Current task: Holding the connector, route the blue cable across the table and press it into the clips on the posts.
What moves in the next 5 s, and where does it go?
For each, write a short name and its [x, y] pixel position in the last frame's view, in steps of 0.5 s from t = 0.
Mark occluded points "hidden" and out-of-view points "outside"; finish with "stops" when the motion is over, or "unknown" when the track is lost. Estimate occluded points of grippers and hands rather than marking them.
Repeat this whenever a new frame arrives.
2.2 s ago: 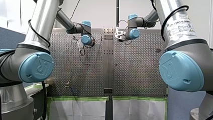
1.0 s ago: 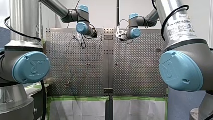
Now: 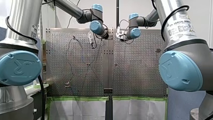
robot's left gripper: [107, 36] [109, 36] [108, 36] [109, 36] [109, 40] [109, 39] [109, 41] [108, 46] [109, 50] [109, 57] [109, 66]
robot's right gripper: [121, 39] [121, 39] [121, 39] [121, 39] [121, 39] [121, 39] [121, 40] [122, 47] [124, 53] [126, 56] [126, 61]

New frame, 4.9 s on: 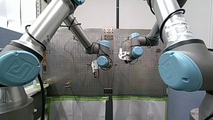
robot's left gripper: [109, 65] [111, 67] [113, 64] [113, 68] [111, 66] [112, 69] [115, 67] [111, 67] stops
robot's right gripper: [126, 61] [126, 64] [127, 64] [128, 64] [127, 63] [126, 62] [127, 64] [128, 63] [130, 64] [132, 64] [134, 64]

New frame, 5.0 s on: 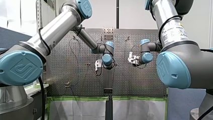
robot's left gripper: [110, 67] [113, 64] [123, 62] [125, 64] [126, 66] [126, 63] [126, 66] [124, 66] [124, 63] [121, 54] [122, 44]
robot's right gripper: [134, 64] [136, 65] [136, 65] [136, 64] [136, 64] [136, 64] [136, 64] [136, 63] [135, 58] [135, 48] [135, 44]

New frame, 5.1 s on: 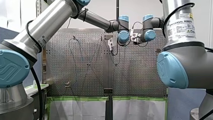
robot's left gripper: [123, 43] [124, 43] [124, 42] [123, 41] [124, 41] [123, 43] [123, 44] [123, 46] [122, 47] [124, 41] [121, 35]
robot's right gripper: [135, 42] [136, 40] [136, 37] [136, 35] [139, 36] [140, 37] [142, 38] stops

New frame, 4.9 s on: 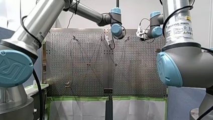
robot's left gripper: [121, 36] [116, 30] [111, 24] [107, 17] [106, 22] [105, 38] [104, 46] [101, 54] [98, 62] [97, 63] [97, 63]

